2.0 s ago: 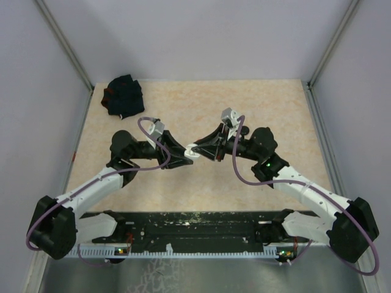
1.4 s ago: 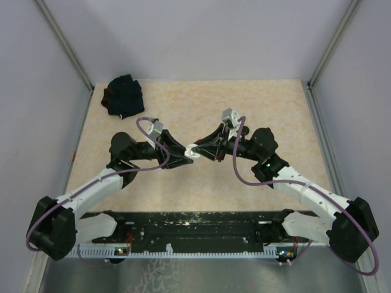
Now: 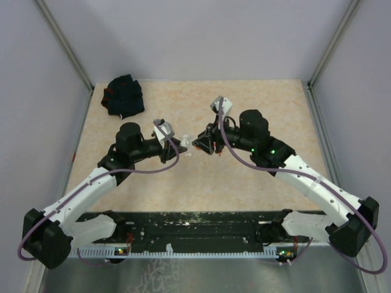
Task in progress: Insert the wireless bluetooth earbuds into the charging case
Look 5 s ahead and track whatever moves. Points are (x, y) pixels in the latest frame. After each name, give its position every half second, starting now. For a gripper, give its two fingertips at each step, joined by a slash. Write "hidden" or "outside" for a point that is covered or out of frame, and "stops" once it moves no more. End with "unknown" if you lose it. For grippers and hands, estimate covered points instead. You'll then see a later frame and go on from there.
white charging case: (186, 142) (186, 149) (187, 154) (188, 154) (188, 154) (187, 154) (183, 150) (173, 138) (162, 129) (153, 127) (154, 127)
robot's left gripper: (185, 145)/(187, 148) (187, 151)/(188, 155) (189, 156)/(189, 160) (189, 156)/(189, 160) (189, 156)/(190, 160) (189, 156)/(190, 160) (190, 157)/(190, 161) (186, 147)/(187, 150) (156, 132)/(159, 133) stops
robot's right gripper: (192, 142)/(197, 136) (187, 149)/(192, 143) (186, 152)/(189, 146) (188, 152)/(191, 146) (188, 154)/(191, 148) (186, 156)/(188, 152) (189, 158)/(191, 154) (195, 154)/(198, 148) (194, 156)/(198, 152) (188, 158)/(192, 154) (188, 156)/(192, 153)

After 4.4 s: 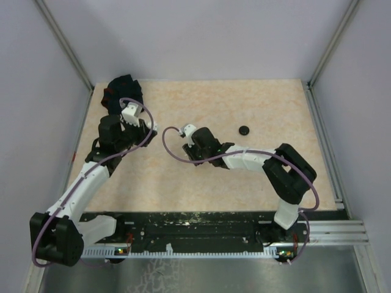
robot's right gripper: (190, 159)/(194, 155) (188, 157)/(192, 153) (188, 155)/(190, 153) (205, 167)/(207, 166) (213, 172)/(217, 169) (208, 176)/(212, 174) (196, 177)/(199, 174) (202, 175)/(206, 171) (202, 178)/(206, 174) (194, 179)/(198, 175) (200, 174)/(204, 171)

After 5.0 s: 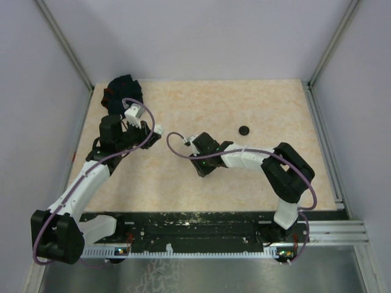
white charging case: (158, 130) (158, 130) (158, 130) (158, 130) (158, 130) (158, 130) (158, 130) (158, 130) (158, 130) (162, 130) (169, 132)
white earbud: (159, 130) (159, 130) (159, 130) (159, 130) (159, 130) (159, 130) (159, 130) (159, 130) (159, 130) (163, 130) (170, 133)
robot's left gripper: (157, 134)/(160, 135) (157, 134)/(160, 135) (157, 134)/(160, 135) (157, 134)/(160, 135) (157, 134)/(160, 135) (157, 134)/(160, 135) (157, 134)/(160, 135) (157, 134)/(160, 135) (158, 135)/(161, 136) (163, 134)/(165, 136) (169, 135)/(170, 139)
robot's right gripper: (200, 174)/(204, 171) (202, 165)/(207, 162) (205, 164)/(211, 162) (206, 163)/(212, 161) (201, 162)/(206, 160) (202, 166)/(207, 163) (202, 166)/(205, 164) (201, 168)/(204, 166) (202, 167)/(204, 166) (195, 151)/(197, 150) (189, 136)/(191, 134)

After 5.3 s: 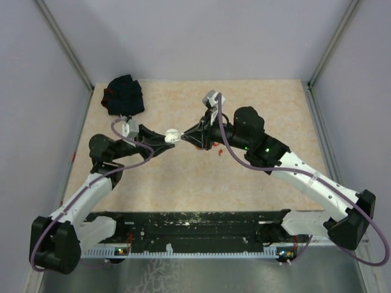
white charging case: (172, 136) (175, 141) (175, 141) (174, 140) (174, 141) (174, 141) (174, 142) (173, 143) (174, 144) (175, 146) (178, 150)
white earbud: (173, 137) (175, 143) hidden hidden hidden hidden hidden hidden hidden hidden (177, 151)
white earbud: (182, 136) (176, 139) (174, 140) (172, 142) (172, 142) (172, 143) (172, 143) (173, 144) (173, 145) (174, 146) (177, 149)
robot's left gripper: (174, 139)/(174, 143) (179, 143)/(179, 147) (179, 143)/(179, 148) (179, 143)/(179, 147) (179, 143)/(179, 148) (179, 144)/(179, 148) (178, 144)/(179, 148) (178, 145)/(178, 150) (178, 147)/(178, 151) (178, 150)/(179, 154) (180, 155)/(180, 159)
robot's right gripper: (182, 135)/(184, 133) (175, 137)/(176, 135) (172, 141)/(173, 139) (171, 142)/(173, 139) (172, 141)/(173, 139) (172, 141)/(174, 139) (173, 141)/(175, 138) (174, 141)/(176, 139) (174, 143)/(176, 140) (175, 148)/(179, 142) (185, 144)/(192, 133)

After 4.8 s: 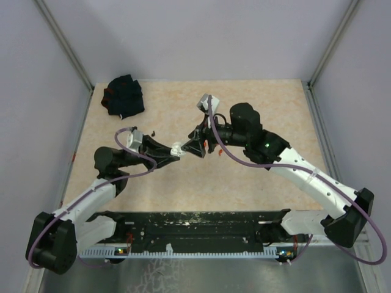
white charging case: (178, 150) (178, 151) (179, 153) (184, 156) (201, 174) (210, 180) stops
robot's left gripper: (179, 152)/(179, 156) (180, 156)/(180, 160) (181, 155)/(181, 158) (184, 155)/(185, 157) (200, 178)/(201, 179) (209, 183)/(211, 184) (203, 178)/(212, 179) (188, 169)/(203, 173) (161, 138)/(178, 142) (155, 141)/(171, 145) (155, 141)/(171, 146)
robot's right gripper: (181, 147)/(188, 136) (180, 153)/(185, 141) (179, 161)/(180, 151) (191, 150)/(200, 137) (210, 153)/(226, 143) (212, 154)/(227, 144) (212, 153)/(228, 144) (214, 151)/(234, 142) (229, 143)/(250, 141) (237, 130)/(256, 132) (237, 128)/(251, 129)

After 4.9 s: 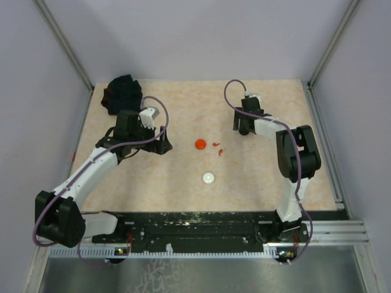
black charging case: (244, 130) (242, 130) (239, 131) hidden hidden hidden hidden hidden (184, 146) (184, 149) (184, 151)
robot's left gripper: (155, 141)/(171, 146) (156, 142)/(171, 147) (157, 141)/(172, 146) (166, 139)/(176, 143) (174, 139)/(179, 140) (183, 144)/(186, 146) (189, 148)/(190, 149) (186, 147)/(188, 148) (184, 145)/(185, 148) (183, 151)/(184, 155) (183, 152)/(184, 156)
robot's right gripper: (238, 127)/(253, 128) (238, 130)/(248, 130) (230, 129)/(240, 127) (208, 129)/(217, 123) (193, 147)/(198, 136) (185, 152)/(189, 140) (184, 152)/(188, 140) (186, 157)/(192, 139) (190, 147)/(197, 129) (184, 152)/(190, 135) (183, 153)/(189, 136)

